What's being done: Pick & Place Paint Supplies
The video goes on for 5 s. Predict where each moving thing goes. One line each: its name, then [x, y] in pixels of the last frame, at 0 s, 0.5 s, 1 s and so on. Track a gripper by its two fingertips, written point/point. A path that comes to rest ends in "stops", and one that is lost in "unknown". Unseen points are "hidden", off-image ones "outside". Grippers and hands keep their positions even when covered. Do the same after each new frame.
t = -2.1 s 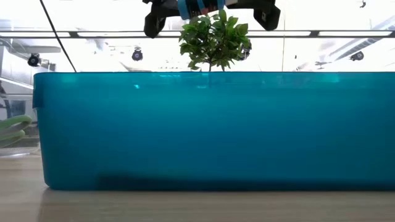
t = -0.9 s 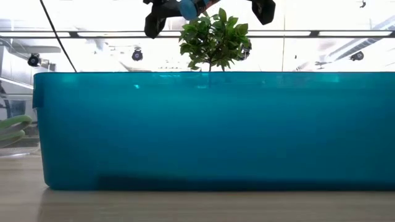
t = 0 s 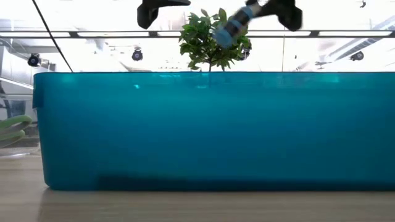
robot's left gripper: outside outside [189, 2]/outside stops
robot's right gripper: [247, 5]/[249, 14] [271, 45]/[273, 50] [264, 75]/[267, 77] [260, 83]/[261, 85] [259, 83]/[260, 84] [263, 93]/[264, 94] [263, 97]/[264, 97] [265, 101]/[266, 102] [266, 103]/[267, 104] [268, 106]/[268, 107] [266, 111]/[266, 112]

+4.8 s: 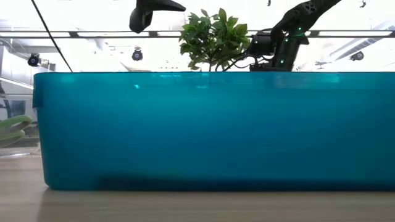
robot's left gripper: [188, 4]/outside [187, 5]/outside [187, 6]/outside [186, 8]/outside [185, 8]/outside [185, 9]/outside [185, 9]/outside [185, 10]/outside [169, 35]/[169, 32] [181, 94]/[176, 97] [186, 112]/[172, 120]
robot's right gripper: [267, 109]/[267, 110] [263, 110]/[264, 111] [260, 111]/[261, 112] [256, 113]/[257, 114] [254, 112]/[256, 113] [251, 104]/[253, 107] [254, 94]/[257, 98] [260, 64]/[264, 70] [268, 20]/[273, 34] outside/[275, 8] outside

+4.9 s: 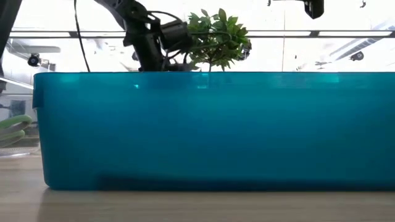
robot's left gripper: [183, 110]/[171, 118] [189, 113]/[176, 123] [194, 126]/[183, 134] [190, 136]/[181, 142] [175, 142]/[168, 144] [175, 138]/[172, 137] [185, 72]/[182, 67] outside outside stops

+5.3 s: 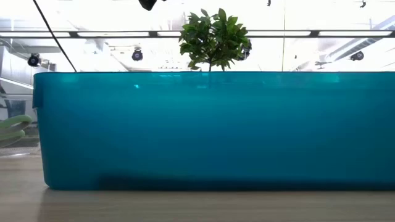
black paint bottle: hidden hidden hidden hidden hidden [277, 41] [282, 82] hidden hidden hidden hidden
robot's left gripper: outside outside outside outside [139, 33]/[132, 5] [129, 40]/[124, 13] stops
robot's right gripper: outside outside outside outside outside [283, 22]/[286, 28] [278, 68]/[281, 71] [277, 83]/[280, 84] [276, 91]/[279, 93] [274, 92]/[277, 94] [272, 94]/[276, 96]

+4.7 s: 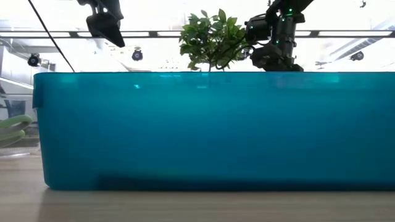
robot's left gripper: [126, 41]/[126, 13] [126, 41]/[126, 13] [125, 40]/[125, 11] [125, 40]/[125, 11] [125, 40]/[125, 11] [124, 41]/[125, 11] [124, 40]/[125, 11] [124, 40]/[125, 11] [119, 43]/[118, 15] [125, 49]/[123, 21] [124, 38]/[121, 30]
robot's right gripper: [273, 93]/[276, 94] [271, 96]/[275, 97] [272, 104]/[275, 105] [270, 105]/[273, 106] [271, 109]/[273, 110] [271, 112]/[273, 113] [270, 112]/[273, 113] [269, 102]/[273, 105] [285, 64]/[289, 71] outside/[314, 10] outside/[320, 1]

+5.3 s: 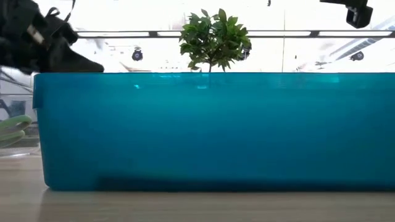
robot's left gripper: [108, 62]/[106, 59] [102, 70]/[101, 70] [97, 73]/[96, 73] [89, 60]/[88, 59] stops
robot's right gripper: outside/[319, 1] outside outside outside outside outside outside outside/[323, 13] [325, 35]/[311, 45] [315, 53]/[305, 59] [311, 57]/[303, 64]

